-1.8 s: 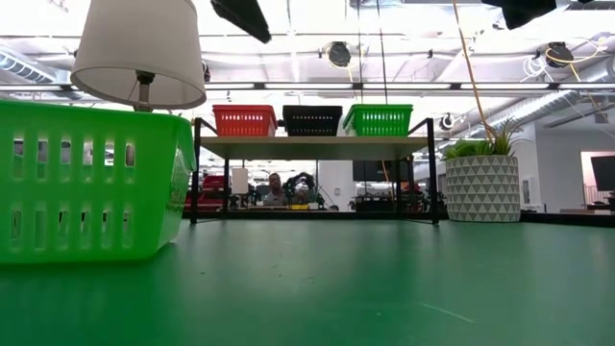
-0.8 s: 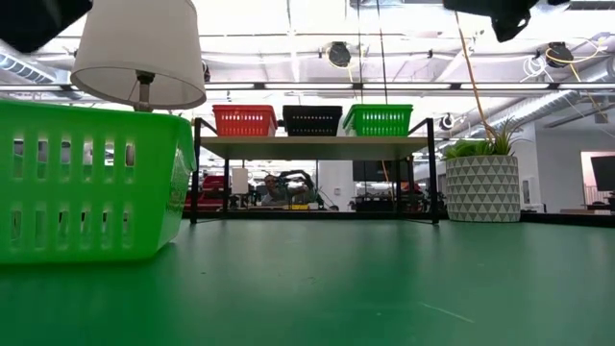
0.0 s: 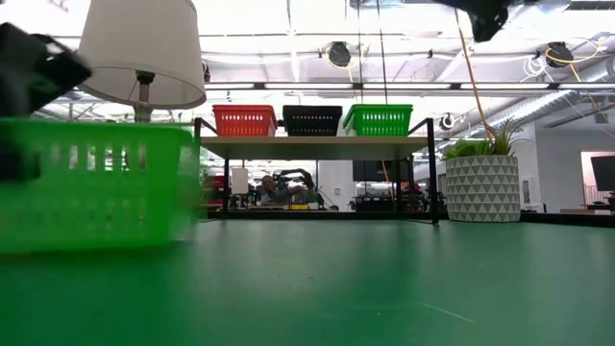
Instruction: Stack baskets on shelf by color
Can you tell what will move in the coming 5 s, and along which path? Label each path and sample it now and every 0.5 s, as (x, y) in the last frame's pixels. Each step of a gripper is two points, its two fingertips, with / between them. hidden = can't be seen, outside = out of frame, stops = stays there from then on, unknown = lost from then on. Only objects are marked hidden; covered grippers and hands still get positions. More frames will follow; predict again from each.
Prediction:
green plastic basket: (94, 185) (226, 102) (261, 106) (267, 112) (270, 114) (272, 121) (300, 108) (347, 34) (372, 36) (376, 62) (374, 87)
robot's left gripper: (30, 184)/(3, 184) (211, 83)/(211, 83) (251, 88)/(251, 88) (255, 95)/(255, 95) (258, 91)/(258, 90) (266, 84)/(265, 82) (262, 33)/(257, 9) (234, 40)/(229, 26) (237, 53)/(233, 43) (252, 53)/(250, 43) (254, 60)/(252, 52)
robot's right gripper: outside outside outside/(298, 11) (283, 68)/(289, 81) (292, 86)/(293, 91) (295, 91)/(295, 91) (329, 81)/(329, 81) outside (389, 21)/(388, 21) (390, 43)/(390, 43) (387, 70)/(386, 70)

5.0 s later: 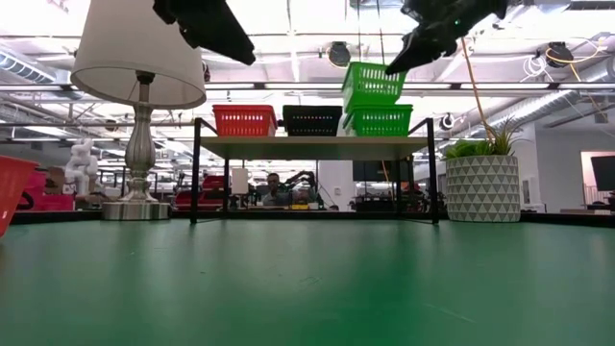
green plastic basket: (374, 87) (376, 105) (376, 109) (376, 116) stops
red plastic basket: (10, 193) (10, 193) (10, 193) (10, 193) (10, 193) (10, 193) (9, 192) (25, 187) (52, 180) (62, 187) (95, 130)
robot's left gripper: (254, 60)/(252, 52) (256, 63)/(254, 54) (256, 63)/(254, 55) (257, 63)/(255, 55) (242, 56)/(237, 45) (1, 27)/outside outside outside outside outside (15, 136)/(14, 136)
robot's right gripper: (387, 70)/(386, 70) (387, 87)/(387, 87) (387, 93)/(387, 92) (388, 89)/(387, 90) (415, 25)/(412, 34) (460, 20)/(449, 36) (476, 28)/(459, 44) (476, 27)/(459, 43) (472, 32)/(457, 47) (473, 34)/(457, 49) (468, 39)/(454, 52)

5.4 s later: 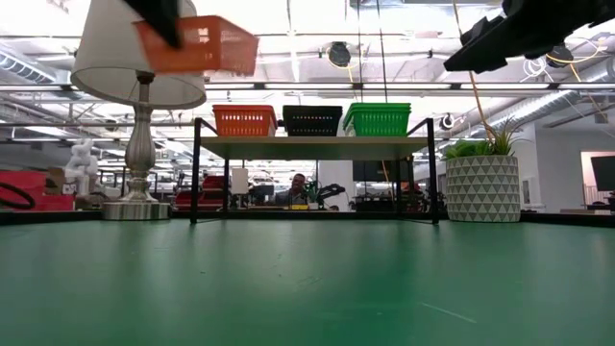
red plastic basket: (197, 46) (232, 50) (241, 77) (246, 101) (248, 106) (247, 107) (246, 108) (245, 114) stops
robot's left gripper: (175, 52)/(175, 52) (224, 52)/(224, 52) (237, 76)/(237, 76) (243, 99)/(243, 99) (244, 99)/(243, 99) (244, 98)/(244, 98) (244, 95)/(243, 95) (245, 78)/(244, 78) (232, 19)/(234, 14) outside outside
robot's right gripper: (463, 54)/(448, 63) (457, 51)/(443, 59) (456, 49)/(442, 57) (456, 48)/(441, 55) (456, 48)/(441, 55) (456, 48)/(441, 56) (456, 48)/(441, 55) (456, 47)/(441, 54) (454, 18)/(440, 29) (450, 5)/(449, 6) outside

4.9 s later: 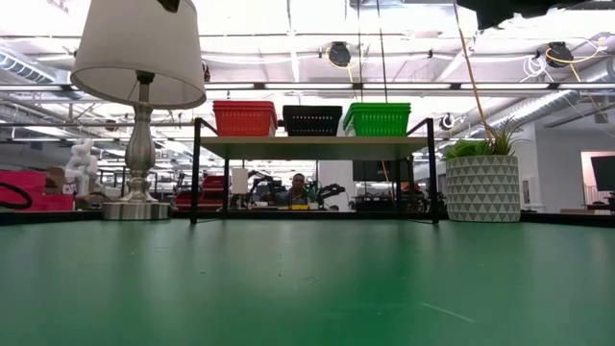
robot's left gripper: outside outside (170, 23)/(170, 23) (147, 36)/(146, 36) (135, 49)/(134, 49) (134, 42)/(134, 42) (136, 42)/(136, 42) (130, 31)/(129, 31) (119, 37)/(119, 37) (119, 50)/(118, 50) (119, 43)/(118, 43)
robot's right gripper: outside (466, 12)/(466, 12) (475, 17)/(475, 17) (482, 47)/(482, 47) (493, 77)/(493, 77) (502, 78)/(502, 78) (502, 72)/(502, 72) (497, 77)/(497, 77) (497, 78)/(497, 78) (501, 79)/(501, 79) (501, 84)/(501, 84)

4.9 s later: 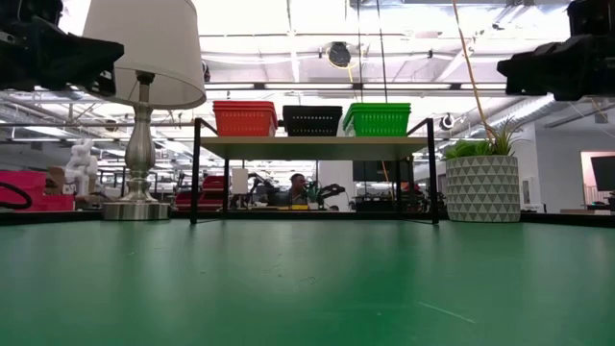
robot's left gripper: (119, 49)/(118, 49) (119, 44)/(118, 44) (125, 38)/(125, 38) (137, 74)/(137, 74) stops

